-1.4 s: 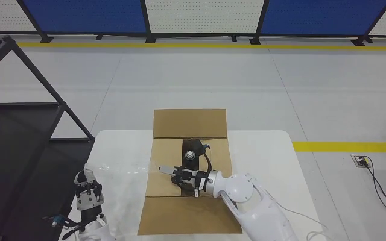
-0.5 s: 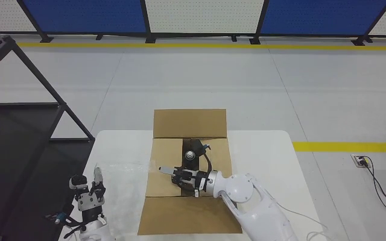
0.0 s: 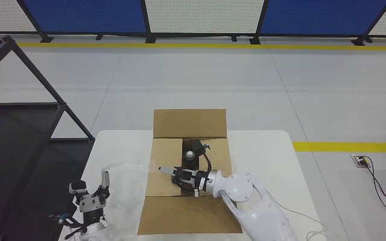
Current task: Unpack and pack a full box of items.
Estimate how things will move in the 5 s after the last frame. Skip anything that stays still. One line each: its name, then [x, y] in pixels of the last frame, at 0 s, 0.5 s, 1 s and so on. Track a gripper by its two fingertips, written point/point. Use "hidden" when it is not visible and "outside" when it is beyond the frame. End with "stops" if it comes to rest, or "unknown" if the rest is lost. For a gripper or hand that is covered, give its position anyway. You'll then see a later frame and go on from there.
clear packing tape strip: [127, 166] [132, 173] [138, 179] [141, 182] stops
robot's left gripper: [73, 182]/[107, 172] [69, 188]/[106, 180] [109, 200]/[141, 207] [97, 197]/[123, 197] [96, 196]/[122, 197] [96, 196]/[122, 197] [88, 192]/[110, 194] [87, 189]/[107, 194] [80, 189]/[97, 190] [74, 182]/[91, 182] [69, 184]/[85, 182]
robot's right gripper: [160, 167]/[174, 175] [158, 168]/[173, 175] [156, 167]/[172, 175] [155, 167]/[171, 174] [156, 168]/[172, 174] [154, 169]/[171, 173] [167, 175]/[174, 172] [191, 206]/[197, 198] [231, 200]/[225, 196] [258, 221]/[255, 229] [233, 220]/[227, 219]

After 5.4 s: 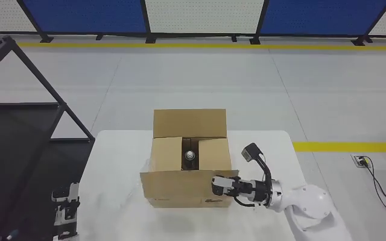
robot's left gripper: [61, 189]/[75, 184] [59, 193]/[71, 184] [56, 162]/[70, 153] [76, 137]/[95, 136] [88, 128]/[107, 126] [120, 116]/[134, 114] [129, 120]/[142, 118] [146, 128]/[152, 116] [147, 127]/[156, 117] [152, 127]/[161, 117] [155, 128]/[161, 122]
robot's right gripper: [215, 179]/[213, 184] [213, 150]/[213, 162] [212, 155]/[213, 167] [210, 160]/[212, 171] [208, 162]/[211, 173] [208, 170]/[211, 178] [207, 170]/[210, 178] [210, 171]/[213, 179] stops

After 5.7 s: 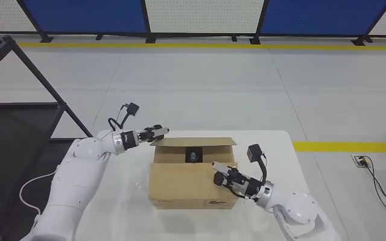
robot's left gripper: [162, 131]/[168, 130] [167, 143]/[170, 146] [169, 151]/[172, 157] [167, 150]/[169, 157] [146, 131]/[136, 136] [132, 129]/[114, 134] [131, 128]/[113, 133] [115, 143]/[86, 146] [122, 175]/[93, 165] [126, 181]/[100, 169] [136, 186]/[120, 166]
robot's right gripper: [214, 163]/[216, 175] [225, 146]/[224, 163] [228, 146]/[225, 162] [226, 141]/[224, 161] stops

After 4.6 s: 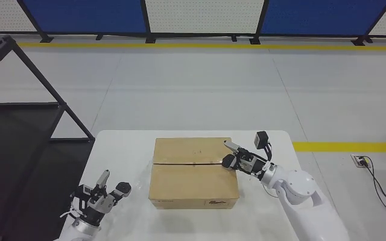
clear packing tape strip: [142, 181] [142, 181] [144, 180] [143, 176] [141, 173] [136, 168] [129, 163] [121, 158] [113, 154] [107, 152] [115, 154]
robot's left gripper: [128, 185]/[105, 171] [136, 183]/[119, 163] [147, 176]/[128, 154] [150, 178]/[133, 155] [149, 167]/[126, 148] [137, 156]/[107, 145] [119, 147]/[82, 144] [105, 149]/[64, 150] [94, 150]/[51, 153] [90, 146]/[44, 151] [96, 145]/[51, 149]

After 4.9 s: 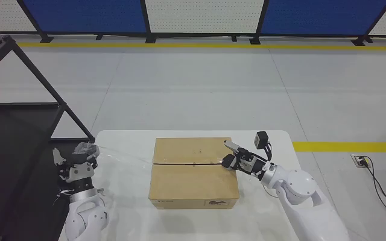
clear packing tape strip: [113, 153] [123, 157] [126, 155] [129, 152] [136, 149] [142, 145] [148, 143] [157, 142] [167, 142] [175, 144] [176, 150]
robot's left gripper: [95, 147]/[51, 150] [110, 147]/[76, 143] [113, 143]/[75, 142] [123, 135]/[82, 135] [137, 132]/[98, 129] [149, 133]/[111, 130] [160, 130]/[126, 125] [172, 133]/[142, 125] [181, 136]/[156, 127] [193, 140]/[172, 130] [198, 142]/[177, 132]

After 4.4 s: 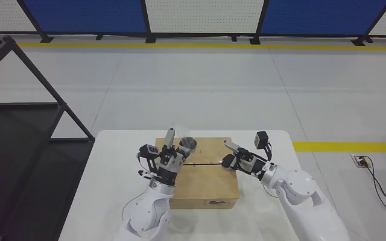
clear packing tape strip: [174, 143] [175, 149] [176, 155] [177, 160] stops
robot's left gripper: [191, 139]/[170, 129] [198, 142]/[178, 132] [194, 140]/[168, 133] [147, 143]/[109, 139] [128, 162]/[92, 146] [131, 162]/[97, 144] [145, 170]/[121, 149] [150, 169]/[129, 147] [150, 163]/[126, 142] [154, 162]/[134, 139] [154, 163]/[135, 140]

